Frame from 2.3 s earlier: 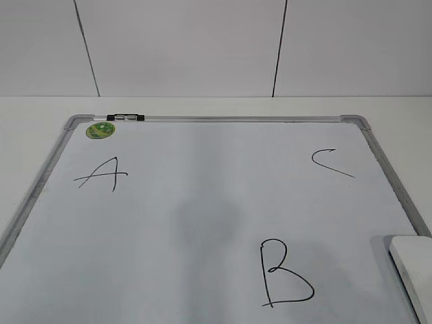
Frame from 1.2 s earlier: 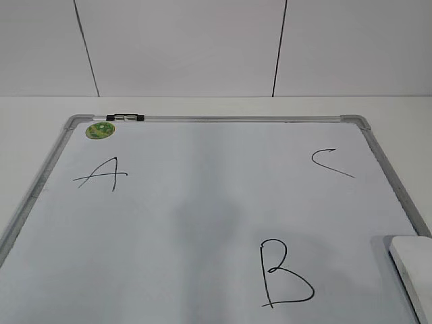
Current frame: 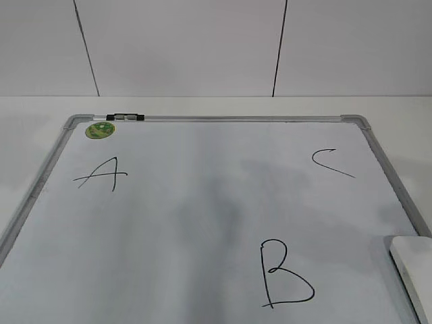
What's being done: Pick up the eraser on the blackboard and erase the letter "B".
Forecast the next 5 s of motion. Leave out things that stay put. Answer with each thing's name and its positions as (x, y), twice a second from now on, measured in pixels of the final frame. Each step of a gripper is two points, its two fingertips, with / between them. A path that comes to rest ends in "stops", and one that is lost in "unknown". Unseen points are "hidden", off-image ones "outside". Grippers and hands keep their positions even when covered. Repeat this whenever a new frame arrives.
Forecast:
robot's left gripper: outside outside/(14, 149) (30, 158)/(45, 159) (40, 171)/(54, 173) (42, 171)/(56, 172) (40, 174)/(54, 176) (42, 179)/(54, 181) (48, 180)/(51, 180) stops
robot's right gripper: outside outside outside outside outside outside outside outside outside outside (415, 280)/outside

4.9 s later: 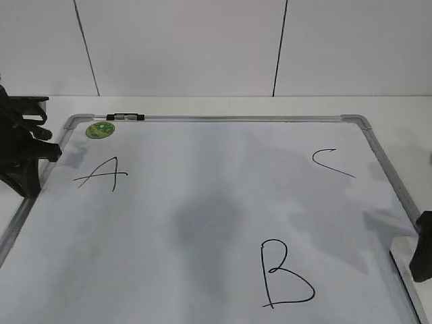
white eraser: (431, 280) (431, 280) (431, 280) (431, 280) (431, 275) (404, 271) (365, 275) (337, 272) (271, 277) (237, 285) (266, 258)
robot's right gripper: (417, 279)/outside (408, 284)/outside (407, 294)/outside (412, 293)/outside (414, 274)/outside (364, 264)/(404, 261) (339, 282)/(378, 278) (314, 277)/(352, 270) (249, 291)/(285, 274) (207, 314)/(242, 287) (234, 277)/(269, 259)

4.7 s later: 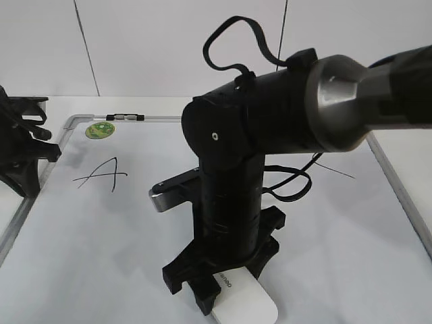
white eraser: (234, 286) (284, 242) (319, 227) (349, 260) (327, 262) (279, 270) (225, 280) (266, 259) (336, 245) (344, 246) (304, 255)
robot's right gripper: (211, 309)/(246, 282) (264, 253)/(297, 238) (296, 231)/(328, 219) (330, 264)/(364, 249) (309, 267)/(344, 257) (253, 283)/(286, 264) (202, 308)/(235, 280) (243, 275)/(279, 265) (324, 252)/(361, 249) (329, 253)/(366, 250) (276, 262)/(310, 251)

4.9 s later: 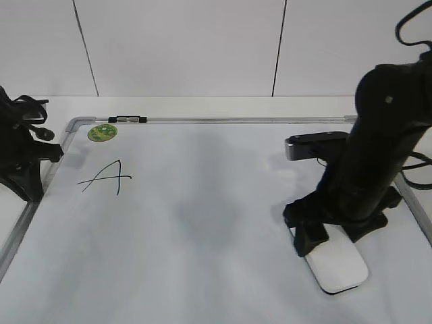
white eraser: (327, 251) (238, 266) (256, 230) (341, 189) (407, 178) (404, 179) (394, 190) (392, 194) stops
robot's right gripper: (299, 259)/(334, 249) (211, 270)/(246, 254) (220, 238)/(256, 227) (319, 187)/(355, 185) (381, 177)/(416, 177) (379, 178)/(413, 178) (371, 189)/(404, 189) (368, 195)/(401, 195) stops

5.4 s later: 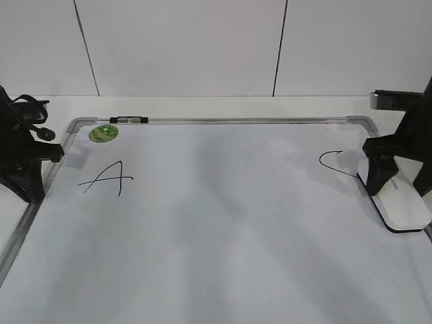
robot's left gripper: (53, 187)/(56, 187) (53, 187)/(56, 187) (52, 188)/(56, 188) (47, 189)/(61, 188) (35, 165)/(54, 166) (0, 131)/(21, 132) outside outside outside stops
robot's right gripper: (370, 194)/(411, 195) (370, 152)/(410, 154) (388, 113)/(428, 116) (406, 83)/outside (424, 67)/outside outside outside outside stops

